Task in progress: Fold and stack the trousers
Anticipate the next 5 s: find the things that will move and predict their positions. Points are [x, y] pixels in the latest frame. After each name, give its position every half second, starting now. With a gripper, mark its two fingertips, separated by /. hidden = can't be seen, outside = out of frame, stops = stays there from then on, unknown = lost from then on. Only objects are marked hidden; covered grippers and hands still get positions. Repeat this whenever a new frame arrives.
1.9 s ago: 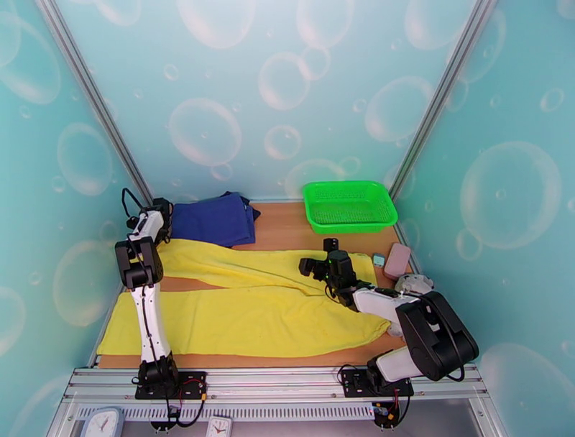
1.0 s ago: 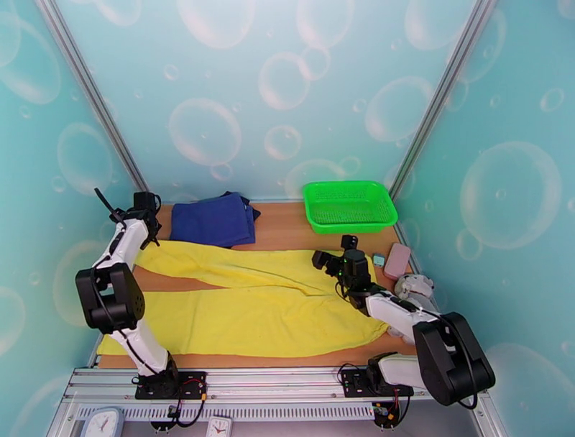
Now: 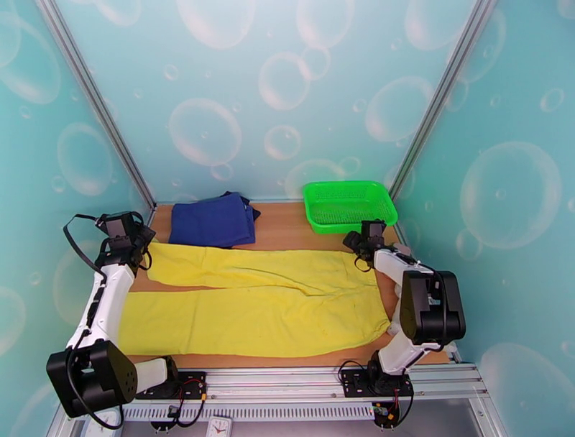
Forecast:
yellow trousers: [256, 305] [256, 305] [256, 305] [256, 305] [255, 299] [253, 291] [250, 290] [247, 297] [244, 304] [243, 307] [246, 308]
left gripper: [153, 243]/[149, 243] [153, 241]/[150, 241] [152, 241]/[149, 241] [152, 241]/[148, 241] [143, 245]/[139, 245] [122, 252]/[118, 252] [116, 263]/[113, 263] [117, 276]/[113, 277] [118, 290]/[114, 291] [120, 306]/[116, 308] [127, 316]/[123, 318]
right gripper: [346, 246]/[353, 237] [343, 249]/[352, 247] [339, 253]/[348, 255] [341, 257]/[345, 258] [344, 243]/[347, 240] [355, 234]/[358, 231] [357, 235]/[361, 231] [359, 248]/[363, 244] [361, 261]/[365, 256] [363, 272]/[367, 268] [371, 278]/[375, 274]

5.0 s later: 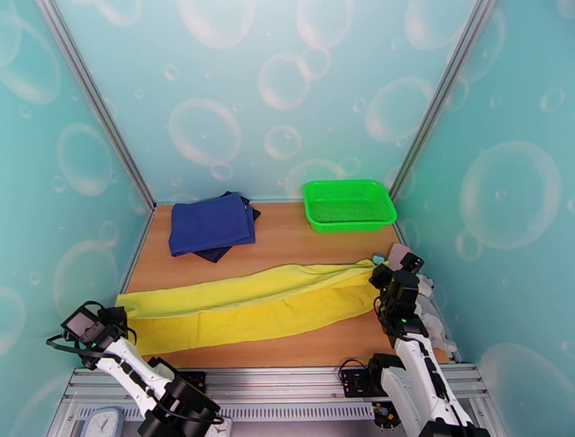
left gripper: [127, 316]/[123, 317] [129, 325]/[126, 327] [124, 324]/[119, 323] [135, 322]/[124, 318] [141, 329]/[129, 331] [143, 332]/[132, 333] [138, 330]/[134, 332] [127, 323]/[123, 325] [116, 316]/[112, 317] [117, 313]/[110, 312] [122, 311]/[110, 306]
right gripper: [371, 279]/[375, 274] [369, 273]/[375, 264] [299, 300]/[299, 290] [260, 321]/[257, 310] [251, 320]/[248, 310] [251, 315]/[249, 305] [252, 313]/[250, 303] [252, 310]/[251, 300] [253, 308]/[251, 297] [251, 310]/[249, 299] [248, 313]/[246, 303]

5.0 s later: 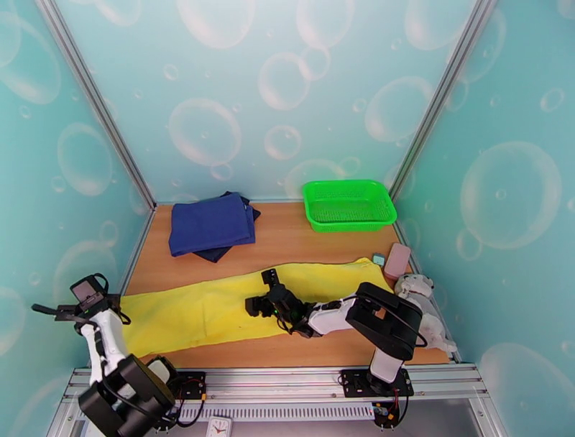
left gripper: [122, 311]/[111, 306] [126, 303]/[111, 300] [134, 295]/[118, 299] [136, 295]/[121, 300] [138, 296]/[123, 301] [136, 292]/[121, 297] [141, 286]/[124, 289] [147, 280]/[129, 280] [168, 286]/[154, 285] [200, 302]/[192, 299] [207, 310]/[202, 306]
right gripper: [248, 313]/[246, 303] [249, 314]/[247, 304] [252, 315]/[250, 305] [251, 314]/[249, 304] [251, 314]/[249, 304] [251, 314]/[249, 304] [254, 313]/[252, 304] [258, 313]/[255, 303] [258, 318]/[256, 309] [255, 326]/[255, 318] [253, 331]/[254, 324]

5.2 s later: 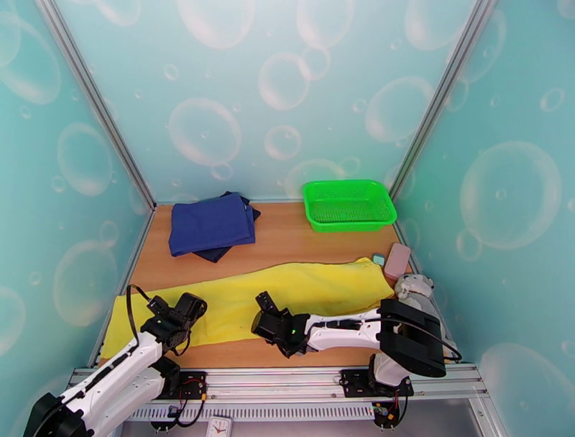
yellow trousers: [244, 308] [244, 308] [244, 308] [244, 308] [244, 309] [244, 309] [244, 309] [243, 309] [247, 307] [252, 302] [257, 298]
left gripper: [203, 310]/[199, 307] [202, 312]/[198, 309] [202, 313]/[198, 309] [200, 313]/[196, 309] [214, 309]/[209, 303] [232, 304]/[227, 295] [230, 296]/[225, 286] [203, 281]/[195, 272] [183, 281]/[173, 275] [171, 293]/[162, 291] [159, 306]/[152, 307]
right gripper: [253, 332]/[254, 325] [251, 331]/[252, 324] [248, 329]/[249, 322] [242, 343]/[244, 334] [260, 329]/[261, 319] [284, 306]/[284, 296] [307, 289]/[308, 279] [287, 282]/[286, 271] [273, 278]/[272, 267] [282, 273]/[282, 263] [291, 268]/[292, 259]

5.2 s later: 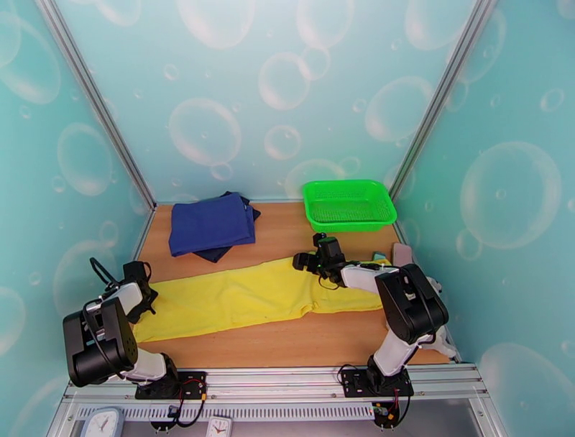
yellow trousers: [259, 296] [249, 297] [239, 298] [229, 299] [238, 299] [247, 298] [254, 298] stops
left gripper: [155, 311]/[147, 313] [148, 298]/[142, 299] [141, 285]/[136, 285] [134, 272]/[130, 272] [176, 272]/[173, 270] [219, 272]/[215, 269] [248, 275]/[243, 267] [232, 296]/[226, 286] [236, 298]/[232, 289] [238, 303]/[234, 292] [245, 310]/[243, 298]
right gripper: [295, 266]/[296, 257] [287, 272]/[288, 262] [280, 277]/[280, 267] [273, 282]/[272, 272] [276, 281]/[275, 271] [280, 280]/[279, 270] stops

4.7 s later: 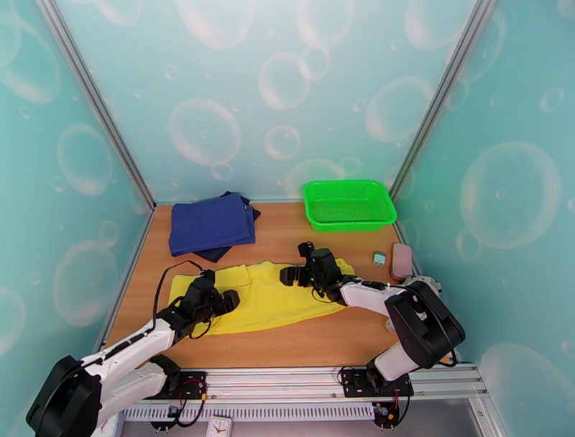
yellow trousers: [254, 298] [254, 298] [254, 298] [254, 298] [254, 298] [255, 297] [246, 295] [232, 293] [217, 291] [224, 290] [237, 290]
left gripper: [238, 305]/[235, 294] [250, 313]/[248, 301] [220, 295]/[215, 286] [191, 286]/[184, 278] [182, 299]/[175, 292] [183, 298]/[178, 294] [176, 286]/[172, 283] [163, 271]/[160, 268] [151, 256]/[147, 253] [179, 248]/[176, 245] [218, 242]/[215, 239]

